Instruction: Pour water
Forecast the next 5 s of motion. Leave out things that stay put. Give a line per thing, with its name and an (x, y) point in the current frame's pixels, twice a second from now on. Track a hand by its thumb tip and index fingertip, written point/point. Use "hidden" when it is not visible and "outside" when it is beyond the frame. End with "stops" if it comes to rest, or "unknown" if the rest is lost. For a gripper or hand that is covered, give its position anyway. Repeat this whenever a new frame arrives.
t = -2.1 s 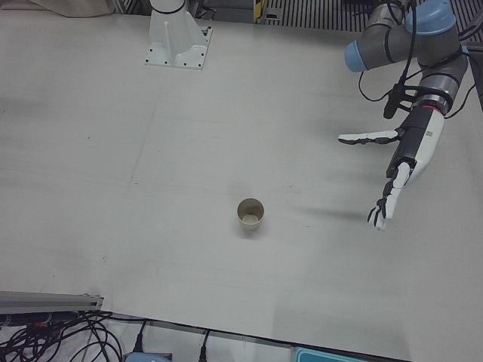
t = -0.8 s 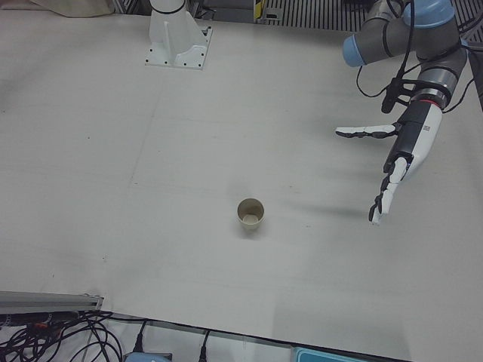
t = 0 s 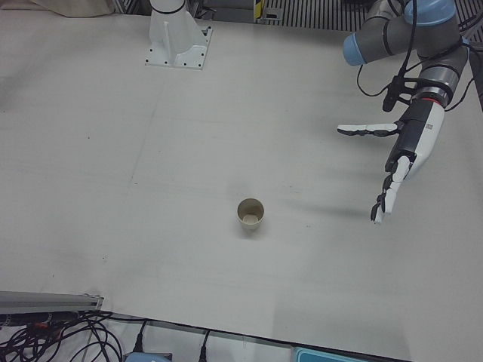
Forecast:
white and black five-fingered robot hand: (337, 129)/(387, 212) (339, 129)/(390, 211) (341, 128)/(392, 211) (341, 128)/(392, 211) (342, 127)/(393, 211) (342, 130)/(390, 212) (324, 145)/(349, 218) (305, 159)/(311, 224) (284, 168)/(285, 233) (264, 176)/(259, 242) (244, 183)/(236, 249)

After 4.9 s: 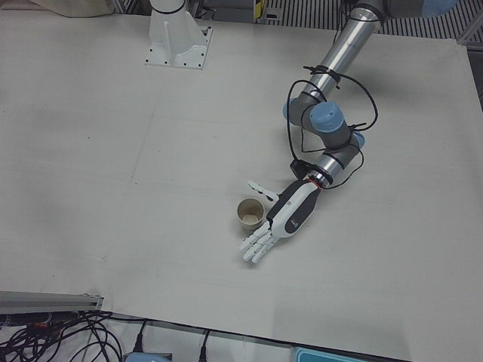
beige cup: (251, 214) (242, 211) (239, 214) (240, 215) (187, 189) (123, 157) (64, 129) (42, 126) (20, 122) (83, 143) (160, 168)
white and black five-fingered robot hand: (249, 183)/(240, 248) (234, 185)/(226, 250) (231, 190)/(219, 242) (232, 200)/(222, 227) (180, 177)/(169, 198) (117, 148)/(106, 166) (60, 122)/(48, 138) (37, 117)/(25, 136) (14, 113)/(3, 134) (78, 132)/(65, 154) (154, 155)/(139, 177)

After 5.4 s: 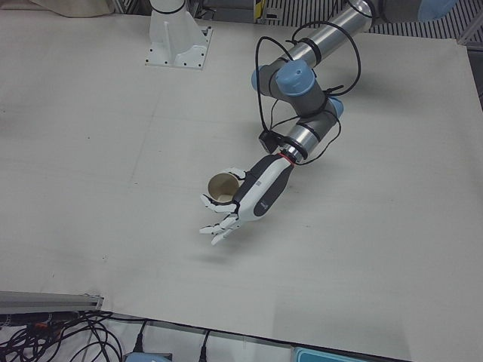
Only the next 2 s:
beige cup: (224, 189) (252, 195) (272, 198) (280, 200) (288, 202)
white and black five-fingered robot hand: (218, 174)/(202, 196) (245, 180)/(231, 201) (264, 185)/(251, 205) (271, 187)/(261, 207) (279, 189)/(270, 209)

